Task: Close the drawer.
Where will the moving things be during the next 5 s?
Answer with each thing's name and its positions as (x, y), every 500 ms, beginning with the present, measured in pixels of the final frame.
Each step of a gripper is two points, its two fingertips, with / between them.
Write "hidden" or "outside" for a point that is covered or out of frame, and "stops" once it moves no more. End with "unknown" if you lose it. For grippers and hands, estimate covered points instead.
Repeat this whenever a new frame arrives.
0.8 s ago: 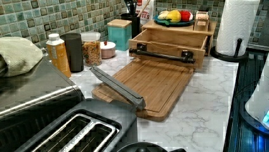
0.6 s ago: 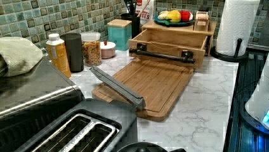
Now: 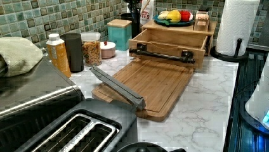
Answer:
wooden drawer with black handle: (169, 48) (169, 48) (169, 48) (169, 48) (169, 48) (169, 48) (170, 46) (174, 42) (176, 40) stops
black robot gripper: (134, 22)/(137, 22) (133, 35)/(136, 34) (138, 48)/(141, 48) (145, 57)/(148, 57) (149, 60)/(152, 60) (153, 60)/(155, 60) (156, 57)/(159, 57) (161, 51)/(164, 51) (164, 46)/(167, 46) (165, 44)/(167, 44) (165, 44)/(167, 44)

